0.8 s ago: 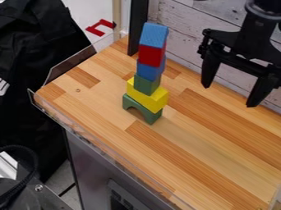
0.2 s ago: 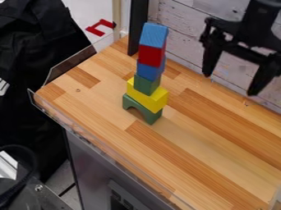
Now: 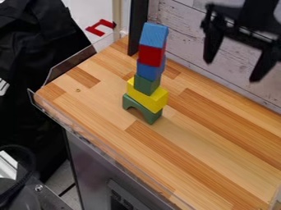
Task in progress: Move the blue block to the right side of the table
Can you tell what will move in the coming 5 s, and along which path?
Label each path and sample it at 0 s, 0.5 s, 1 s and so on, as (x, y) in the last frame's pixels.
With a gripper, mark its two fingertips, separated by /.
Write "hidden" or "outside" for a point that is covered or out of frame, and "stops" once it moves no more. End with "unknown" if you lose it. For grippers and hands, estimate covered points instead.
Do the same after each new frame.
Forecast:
blue triangular block: (154, 36) (154, 36) (154, 36) (154, 36) (154, 36) (154, 36) (153, 36) (152, 32) (173, 30) (226, 48) (246, 108)
black robot gripper: (208, 62)/(254, 81) (187, 22)/(236, 36) (155, 5)/(204, 17) (131, 3)/(177, 11) (130, 12)/(174, 21) (132, 24)/(175, 32) (135, 35)/(169, 41) (135, 37)/(166, 42) (155, 34)/(187, 41) (207, 49)/(241, 61) (229, 107)/(260, 122)

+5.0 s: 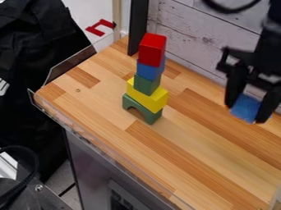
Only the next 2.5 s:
blue triangular block: (246, 108) (222, 134) (217, 148) (216, 154) (216, 156) (216, 158)
black robot gripper: (229, 107)/(260, 122) (206, 133)/(234, 147) (202, 148)/(228, 162) (202, 149)/(229, 164) (202, 132)/(236, 149) (202, 115)/(242, 134)

